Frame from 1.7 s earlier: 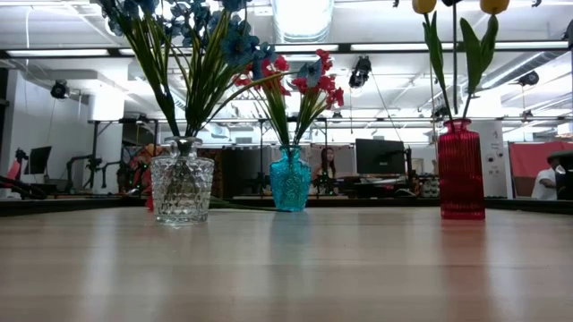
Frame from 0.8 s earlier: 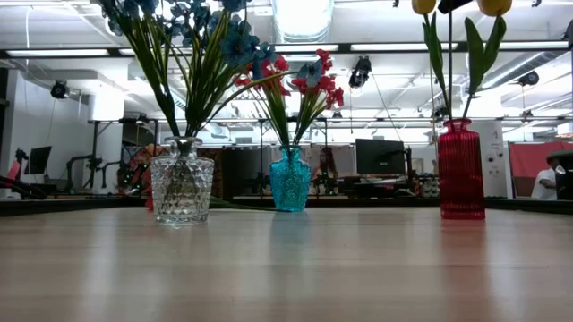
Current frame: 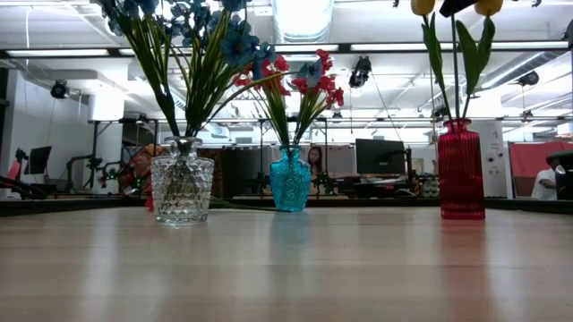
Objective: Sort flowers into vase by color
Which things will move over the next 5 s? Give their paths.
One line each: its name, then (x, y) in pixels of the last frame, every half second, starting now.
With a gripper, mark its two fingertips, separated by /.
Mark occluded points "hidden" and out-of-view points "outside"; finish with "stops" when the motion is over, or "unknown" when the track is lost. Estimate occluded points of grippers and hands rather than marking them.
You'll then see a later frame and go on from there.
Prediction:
yellow tulip: (455, 53) (445, 65) (441, 73) stops
robot's left gripper: outside outside outside outside outside (186, 26)/(185, 16) (195, 69)/(191, 61) (193, 96)/(189, 90) (188, 104)/(186, 100) (165, 131)/(164, 129) (164, 141)/(162, 139)
robot's right gripper: (442, 14)/(442, 15) (440, 12)/(444, 16) outside outside outside outside outside outside outside outside outside

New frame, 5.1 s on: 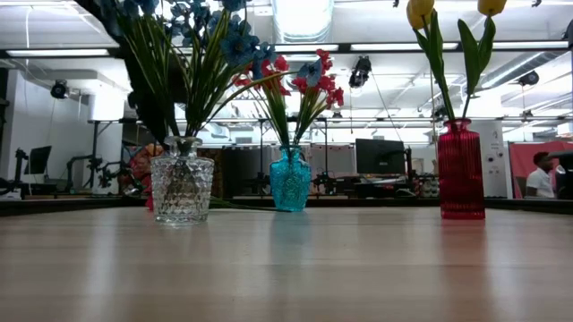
red flower bunch: (199, 198) (199, 198) (199, 198) (199, 198) (197, 199) (190, 194) (182, 190) (171, 175) (154, 156) (158, 113) (175, 55)
robot's left gripper: (166, 147)/(164, 146) (179, 166)/(174, 166) (190, 177)/(182, 180) (193, 192)/(186, 196) (192, 206)/(186, 210) (184, 201)/(183, 202) (176, 198)/(176, 199) (165, 181)/(164, 181) (154, 154)/(154, 155) (157, 109)/(157, 110) (176, 51)/(176, 51)

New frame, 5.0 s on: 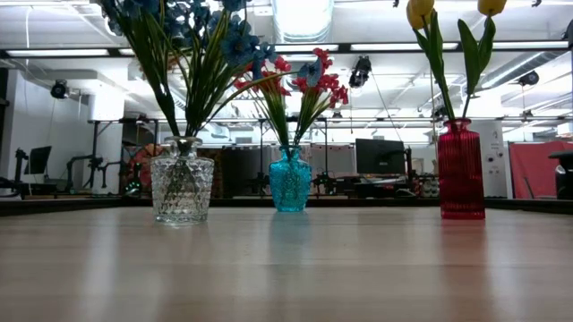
red flower bunch: (175, 55) (195, 35) (216, 14) (251, 2) (260, 0) hidden hidden hidden hidden hidden hidden
robot's left gripper: (176, 51)/(176, 51) (207, 17)/(207, 18) outside outside outside outside outside outside outside outside outside

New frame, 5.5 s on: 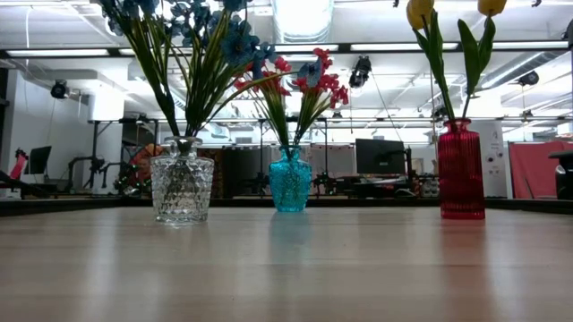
red ribbed glass vase: (461, 171) (461, 171) (461, 171) (461, 171) (461, 171) (461, 171) (461, 171) (461, 171) (461, 171) (455, 171) (446, 172)
robot's right gripper: outside outside outside outside outside outside outside outside outside outside (287, 3)/(287, 4)

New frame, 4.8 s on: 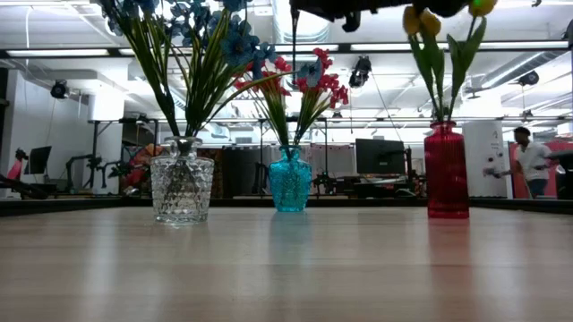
red flower bunch: (295, 13) (288, 16) (283, 22) (289, 35) (292, 45) (290, 46) (289, 54) (289, 60) (289, 62) stops
robot's right gripper: (293, 5)/(294, 5) outside (281, 28)/(281, 29) (285, 48)/(286, 48) (293, 53)/(294, 53) (289, 50)/(290, 50) (288, 62)/(289, 63) (289, 67)/(290, 67) stops

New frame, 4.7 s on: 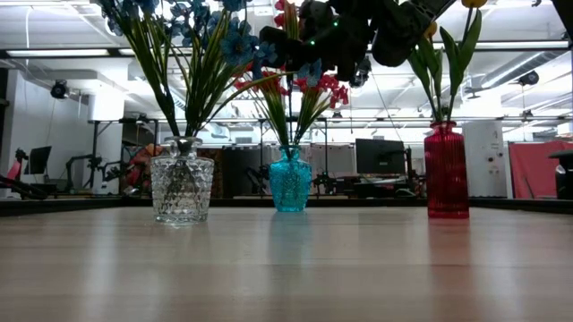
red flower bunch: (290, 63) (290, 65) (290, 65) (291, 68) (291, 72) (290, 89) (291, 98) (293, 100) (295, 102) (298, 100) (300, 97)
robot's right gripper: (290, 68)/(291, 69) (290, 70)/(291, 71) (290, 71)/(291, 71) (290, 72)/(291, 72) (290, 72)/(291, 72) (285, 74)/(297, 76) (284, 71)/(304, 72) (279, 68)/(304, 66) (280, 65)/(307, 62) (285, 56)/(311, 54) (296, 40)/(320, 39)

